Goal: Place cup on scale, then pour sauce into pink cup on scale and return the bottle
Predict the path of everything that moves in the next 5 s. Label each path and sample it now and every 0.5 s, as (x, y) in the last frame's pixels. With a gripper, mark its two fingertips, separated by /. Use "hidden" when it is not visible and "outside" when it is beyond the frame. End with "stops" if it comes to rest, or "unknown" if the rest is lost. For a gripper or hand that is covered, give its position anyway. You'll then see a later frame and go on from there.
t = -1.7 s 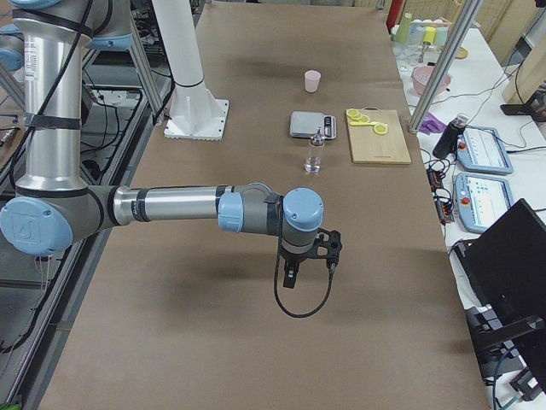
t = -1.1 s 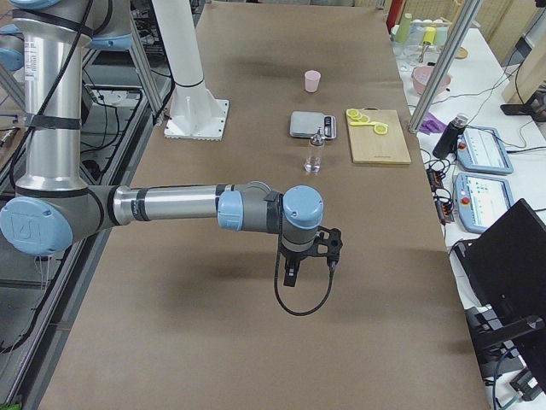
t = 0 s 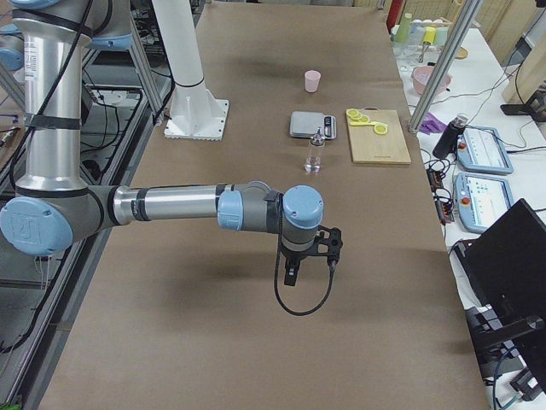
robot's left gripper: outside outside outside outside outside (315, 9)/(317, 16) (317, 40)/(320, 49) (315, 64)/(317, 72) (311, 71)/(313, 79) (311, 77)/(312, 80) (315, 70)/(315, 71)
robot's right gripper: (295, 249)/(290, 279) (295, 247)/(291, 277) (296, 243)/(292, 273) (296, 239)/(292, 269) (300, 228)/(298, 257) stops

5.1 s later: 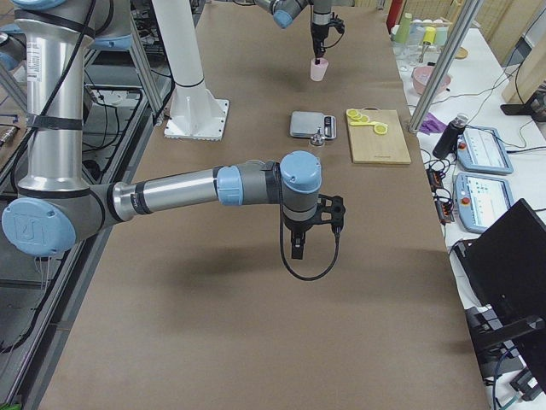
pink plastic cup: (318, 69) (322, 85) (324, 100) (321, 111) (317, 112) stops
robot's left gripper: (316, 68)/(316, 68) (318, 74)/(318, 75) (323, 97)/(323, 97) (318, 108)/(318, 109) (314, 108)/(314, 109) (310, 98)/(317, 106) (312, 70)/(318, 80) (313, 46)/(315, 57) (313, 38)/(315, 48) (312, 31)/(311, 42) (316, 22)/(313, 33)
robot's right gripper: (299, 225)/(298, 254) (299, 225)/(298, 254) (300, 223)/(298, 253) (300, 222)/(299, 252) (300, 222)/(299, 251) (301, 217)/(300, 246) (304, 189)/(307, 216) (305, 147)/(308, 170) (291, 124)/(292, 144) (285, 120)/(288, 138) (291, 112)/(295, 132)

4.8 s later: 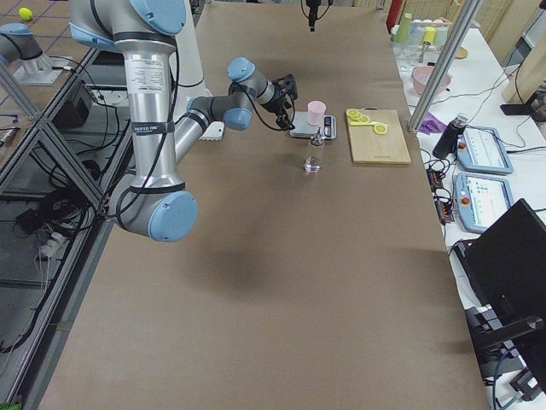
robot's left gripper: (314, 24)/(311, 35) (321, 15)/(317, 27) (328, 4)/(321, 17) stops
robot's right gripper: (289, 112)/(292, 130) (291, 129)/(296, 148) (297, 144)/(303, 161) (302, 152)/(309, 169) (300, 148)/(308, 165) (301, 144)/(310, 160) (306, 145)/(315, 160) (309, 145)/(318, 160) (316, 145)/(325, 159) (316, 146)/(326, 160) (318, 148)/(325, 158)

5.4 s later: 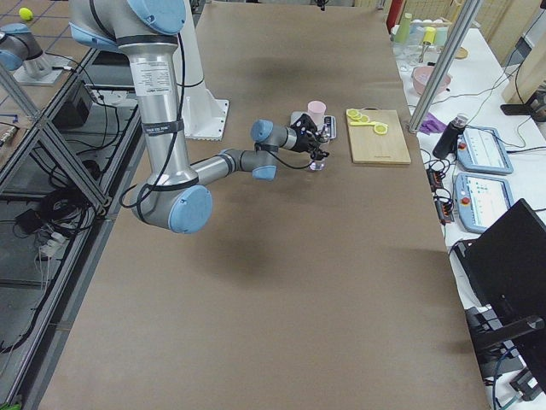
clear glass sauce bottle with metal spout: (320, 151) (328, 99) (318, 103) (317, 115) (320, 121) (322, 123) (325, 123) (329, 119) (333, 115) (333, 120) (333, 125)
robot's right gripper: (328, 136)/(335, 145) (328, 102)/(336, 105) (318, 106)/(327, 103) (319, 117)/(328, 110) (323, 128)/(331, 119) (324, 131)/(332, 120) (327, 130)/(336, 119) (333, 125)/(341, 112) (335, 124)/(343, 111) (335, 126)/(343, 113) (332, 129)/(340, 120)

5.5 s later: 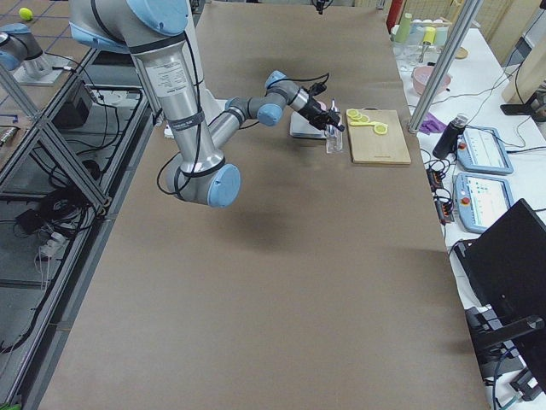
clear glass sauce bottle with metal spout: (334, 131) (335, 134) (336, 138) (336, 144) (335, 148) (333, 150) (332, 153) (332, 155) stops
robot's right gripper: (335, 134)/(344, 131) (337, 136)/(343, 140) (341, 132)/(345, 141) (341, 139)/(344, 148) (339, 146)/(343, 156) (337, 148)/(341, 157) (336, 149)/(339, 159) (337, 150)/(341, 161) (337, 151)/(341, 161) (335, 147)/(340, 162) (328, 148)/(333, 163)

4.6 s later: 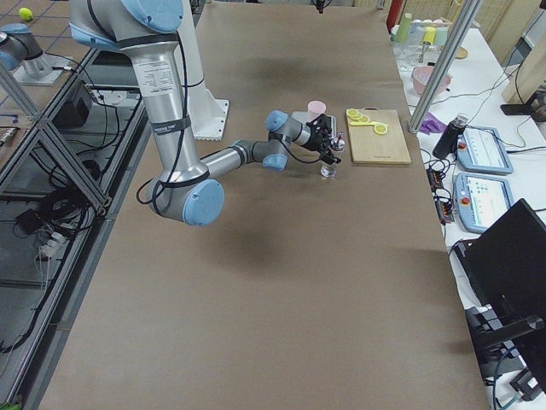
robot's left gripper: (327, 4)/(321, 16) (327, 4)/(320, 16) (327, 3)/(320, 16) (327, 3)/(320, 16) (326, 3)/(320, 15) outside/(320, 9) outside/(306, 1) outside/(301, 0) stops
robot's right gripper: (335, 147)/(340, 162) (326, 147)/(331, 163) (311, 135)/(317, 151) (317, 133)/(324, 151) (326, 181)/(335, 204) (319, 234)/(327, 261) (306, 247)/(310, 276) (298, 249)/(299, 279) (295, 239)/(295, 268) stops

